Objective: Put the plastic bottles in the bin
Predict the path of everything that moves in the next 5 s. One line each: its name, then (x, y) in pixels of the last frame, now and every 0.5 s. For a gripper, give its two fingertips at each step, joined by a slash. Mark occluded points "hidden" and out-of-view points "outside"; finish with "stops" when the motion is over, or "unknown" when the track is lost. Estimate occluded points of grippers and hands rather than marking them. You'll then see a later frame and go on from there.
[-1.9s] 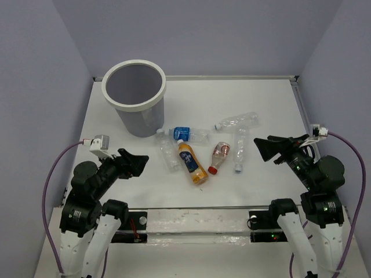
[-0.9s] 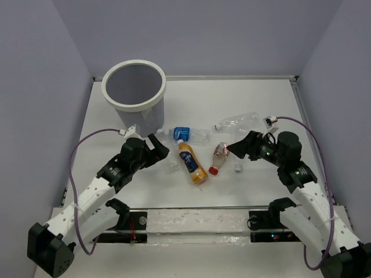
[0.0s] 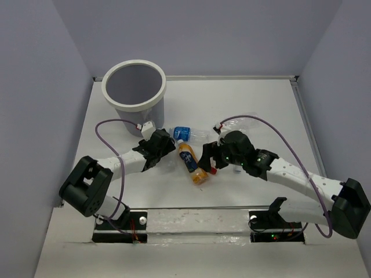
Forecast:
clear bottle with white cap: (167, 151) (158, 153) (138, 117) (126, 79) (130, 80) (139, 101) hidden hidden hidden hidden hidden
orange drink bottle: (192, 163) (192, 163) (189, 166) (189, 159) (182, 131) (163, 89) (140, 70) (137, 82) (142, 94) stops
robot's left gripper: (156, 151)/(170, 143) (152, 152)/(161, 147) (134, 125)/(144, 120) (127, 67)/(139, 62) (113, 65)/(130, 58) (101, 70)/(123, 63) (125, 132)/(142, 129) (139, 143)/(154, 145) (178, 157)/(193, 162) (206, 151)/(225, 157) (211, 149)/(229, 156)
robot's right gripper: (197, 162)/(213, 156) (186, 159)/(202, 152) (181, 167)/(190, 161) (180, 154)/(191, 148) (177, 136)/(188, 130) (153, 81)/(166, 75) (123, 55)/(136, 49) (120, 73)/(138, 63) (215, 98)/(232, 98) (242, 127)/(258, 133) (237, 135)/(252, 141)

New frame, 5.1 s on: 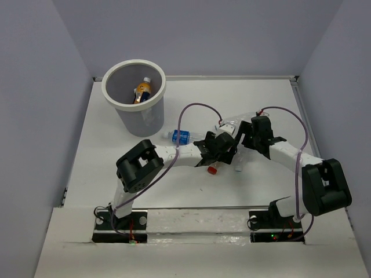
small bottle with red cap: (219, 158) (219, 158) (223, 151) (175, 90) (122, 63) hidden hidden hidden hidden hidden hidden
slim clear bottle: (242, 149) (243, 151) (250, 143) (248, 142) (228, 137) (197, 113) (158, 78) (135, 75) (128, 97) hidden hidden
robot's left gripper: (211, 149)/(228, 156) (214, 154)/(226, 159) (220, 150)/(233, 157) (166, 85)/(183, 83) (110, 61)/(127, 54) (113, 72)/(134, 63) (128, 114)/(146, 113) (144, 142)/(158, 143) (162, 143)/(176, 145) (205, 127)/(222, 137) (234, 110)/(248, 123)
robot's right gripper: (236, 138)/(251, 143) (238, 141)/(249, 145) (247, 133)/(258, 138) (243, 133)/(253, 135) (222, 137)/(232, 137) (193, 107)/(203, 103) (149, 67)/(160, 61) (125, 73)/(138, 65) (184, 80)/(197, 75) (249, 118)/(260, 122) (278, 106)/(288, 108)

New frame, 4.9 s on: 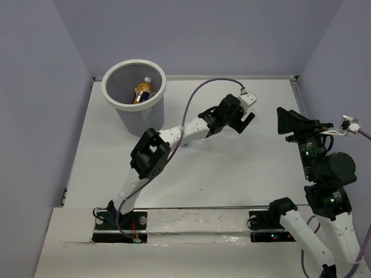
clear unlabelled bottle: (238, 122) hidden (235, 118) (169, 57) (123, 68) (122, 67) (130, 82) (130, 86) stops
bottle with blue label: (187, 138) (187, 138) (187, 138) (187, 138) (187, 138) (187, 139) (188, 141) (190, 120) (161, 78) (140, 66) (139, 82)
robot's left gripper: (231, 111)/(245, 124) (234, 115)/(246, 128) (230, 117)/(241, 127) (172, 50)/(192, 54) (111, 74)/(127, 69) (113, 68)/(128, 63) (119, 74)/(136, 68) (108, 70)/(127, 64) (109, 105)/(128, 104) (116, 131)/(136, 128) (113, 134)/(133, 130)
robot's right gripper: (278, 106)/(289, 108) (265, 113)/(275, 114) (259, 117)/(269, 115) (238, 128)/(246, 117) (184, 135)/(194, 125) (179, 141)/(188, 127) (180, 142)/(186, 133) (182, 124)/(191, 115) (156, 78)/(166, 69) (130, 60)/(140, 55) (128, 77)/(142, 73)

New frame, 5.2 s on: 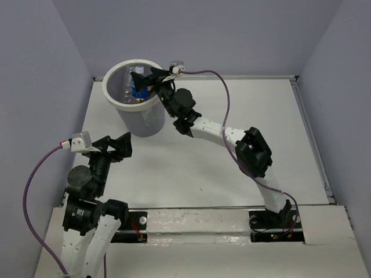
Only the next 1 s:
clear unlabelled bottle: (129, 86) (129, 86) (123, 96)
robot's left gripper: (110, 134)/(130, 131) (107, 134)/(128, 130) (119, 130)/(138, 131)
robot's right gripper: (134, 70)/(152, 66) (165, 74)/(185, 69) (237, 131)/(251, 120)

